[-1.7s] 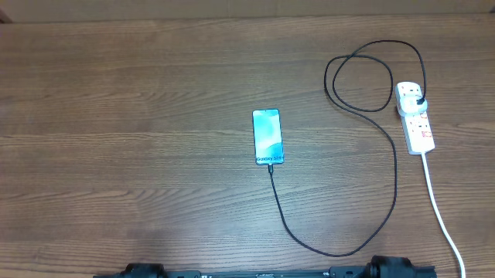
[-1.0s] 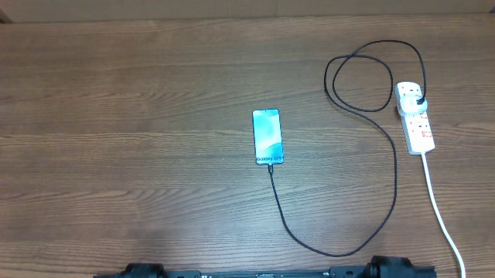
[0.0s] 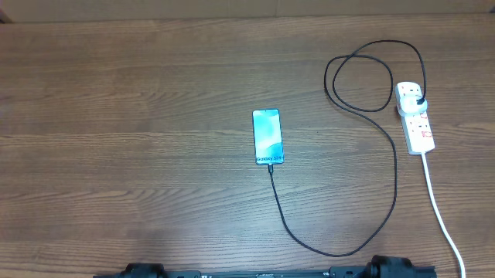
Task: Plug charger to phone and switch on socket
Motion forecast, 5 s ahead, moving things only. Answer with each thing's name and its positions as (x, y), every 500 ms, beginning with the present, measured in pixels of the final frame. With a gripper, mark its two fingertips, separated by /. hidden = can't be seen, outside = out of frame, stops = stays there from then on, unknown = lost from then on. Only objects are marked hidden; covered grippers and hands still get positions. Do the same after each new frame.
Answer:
robot's right gripper: outside outside (466, 189)/outside (399, 144)/(433, 152) (386, 148)/(416, 159) (381, 150)/(411, 162) (382, 150)/(411, 162) (384, 150)/(414, 163) (380, 152)/(419, 161) stops

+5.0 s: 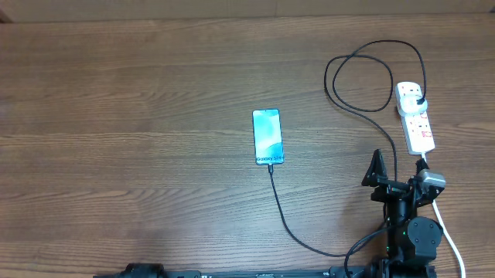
robot's left gripper: outside outside outside (87, 200)/(137, 189) (121, 172)/(163, 167) (132, 163)/(173, 162) (136, 162)/(179, 165) (130, 163)/(173, 164) stops

